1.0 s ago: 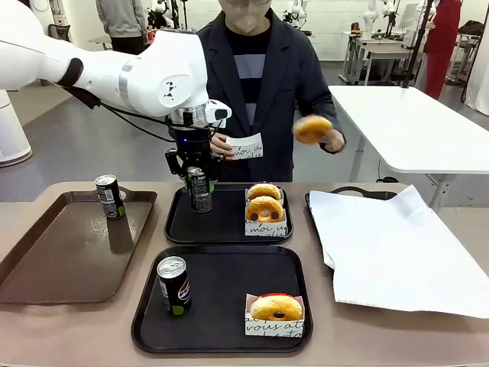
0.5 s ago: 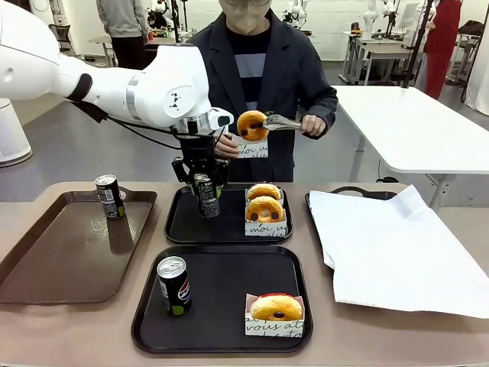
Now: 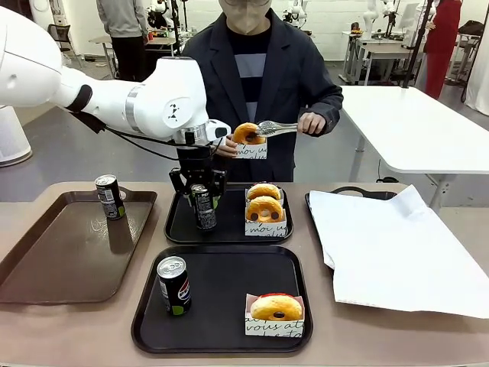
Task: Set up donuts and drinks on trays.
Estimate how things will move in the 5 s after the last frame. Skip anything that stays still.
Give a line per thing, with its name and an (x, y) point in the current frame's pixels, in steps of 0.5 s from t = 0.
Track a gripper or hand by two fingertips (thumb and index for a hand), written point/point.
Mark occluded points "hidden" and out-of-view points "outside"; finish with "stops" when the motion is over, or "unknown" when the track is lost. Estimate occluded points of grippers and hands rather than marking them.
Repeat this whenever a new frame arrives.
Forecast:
black Pepsi can: (203, 208) (167, 200) (169, 203) (169, 203) (170, 203) (184, 207) (198, 212) stops
golden donut: (249, 137) (244, 138) (262, 208) (268, 240) (271, 262) stops
white printed paper holder: (248, 148) (246, 147) (266, 223) (271, 252) (273, 271) stops
metal tongs: (284, 128) (300, 122) (311, 129) (311, 130) (308, 129) (304, 127) (300, 125) (305, 129) (309, 133) stops
hand on the left: (233, 136)/(238, 144) (228, 135)/(234, 144) (244, 202)/(248, 221) (228, 192)/(229, 207) (206, 164)/(200, 170) outside outside outside outside outside outside
hand on the right: (301, 119)/(300, 130) (303, 133)/(300, 144) (302, 135)/(300, 147) (299, 136)/(297, 148) (296, 136)/(294, 148) (291, 136)/(289, 148) (286, 136)/(284, 147) (292, 139)/(290, 151) (296, 141)/(294, 154) stops
robot's left gripper: (215, 208)/(195, 206) (178, 202)/(157, 198) (180, 205)/(160, 201) (181, 203)/(161, 199) (181, 204)/(161, 200) (200, 205)/(180, 201) (207, 214)/(189, 208) (212, 214)/(188, 205) (215, 199)/(185, 192) (200, 194)/(166, 187) (191, 198)/(156, 194)

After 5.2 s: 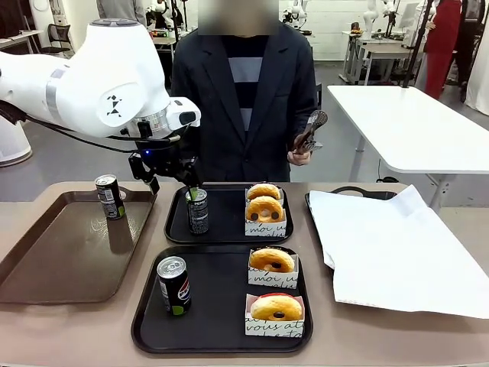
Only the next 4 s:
robot's left gripper: (194, 198)/(159, 193) (190, 185)/(156, 188) (190, 185)/(156, 188) (190, 178)/(156, 186) (191, 186)/(157, 190) (194, 176)/(161, 185) (133, 137)/(118, 168) (89, 162)/(85, 195) (69, 154)/(66, 188)

